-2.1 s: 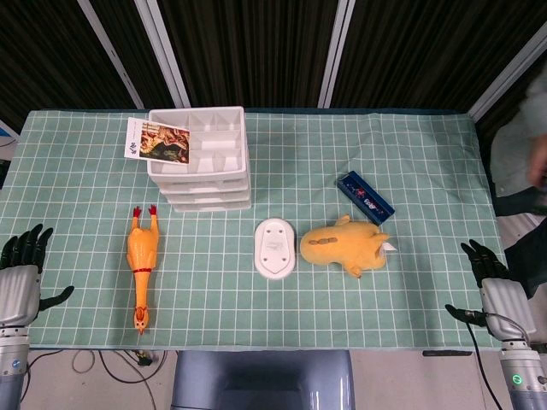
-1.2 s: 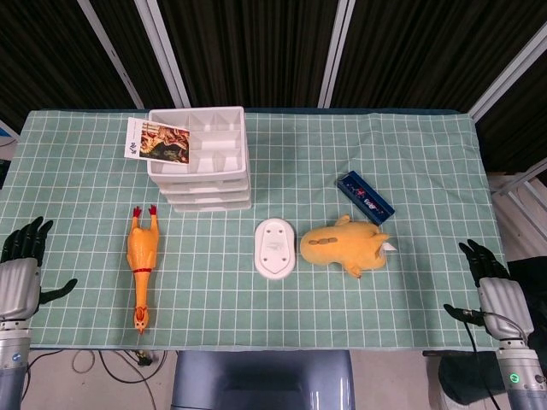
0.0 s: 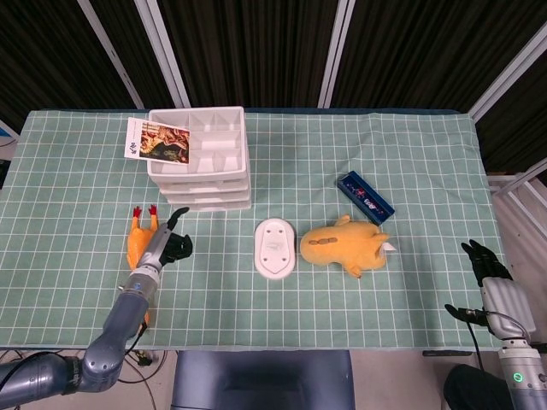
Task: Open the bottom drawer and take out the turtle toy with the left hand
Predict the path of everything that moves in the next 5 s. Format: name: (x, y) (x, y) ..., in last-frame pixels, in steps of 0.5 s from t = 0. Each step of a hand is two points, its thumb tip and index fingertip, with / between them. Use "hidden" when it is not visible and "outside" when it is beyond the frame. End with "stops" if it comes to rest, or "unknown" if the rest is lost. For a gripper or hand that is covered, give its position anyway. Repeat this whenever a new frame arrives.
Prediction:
left robot hand: (186, 237)/(188, 208) (203, 230)/(202, 208) (209, 228)/(207, 208) (217, 225)/(215, 208) (223, 222)/(223, 208) (228, 222)/(230, 208) (230, 227)/(236, 214) (229, 230)/(237, 217) (222, 223)/(232, 206) (215, 220)/(225, 203) (211, 222)/(220, 206)

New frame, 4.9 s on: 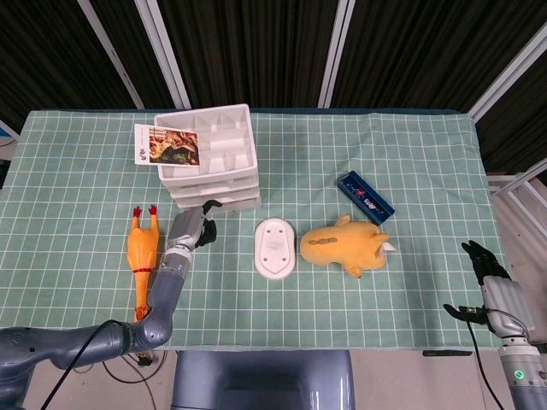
white plastic drawer cabinet: (211, 160) (211, 160) (205, 167) (205, 173) stops
clear plastic drawer: (220, 193) (220, 196) (214, 214) (208, 226) (207, 237) stops
pink and orange turtle toy: hidden (229, 198) (223, 214) (217, 227) (216, 238) stops
left robot hand: (212, 221)/(221, 205) (205, 223)/(214, 210) (193, 231)/(203, 226) (184, 243)/(194, 239) (184, 255)/(194, 251) (191, 267)/(194, 242) (196, 242)/(197, 220) (199, 245)/(200, 227) (204, 246)/(205, 230) (206, 239)/(207, 230) (202, 236)/(205, 228)

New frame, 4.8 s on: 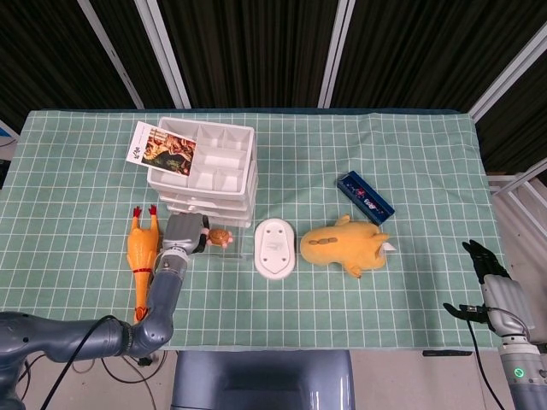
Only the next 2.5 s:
pink and orange turtle toy: (218, 237) (212, 237) (198, 273) (191, 288) stops
left robot hand: (204, 236)/(207, 228) (199, 236)/(202, 228) (184, 270)/(189, 262) (178, 291)/(185, 268) (138, 287)/(137, 243) (100, 279)/(90, 219)

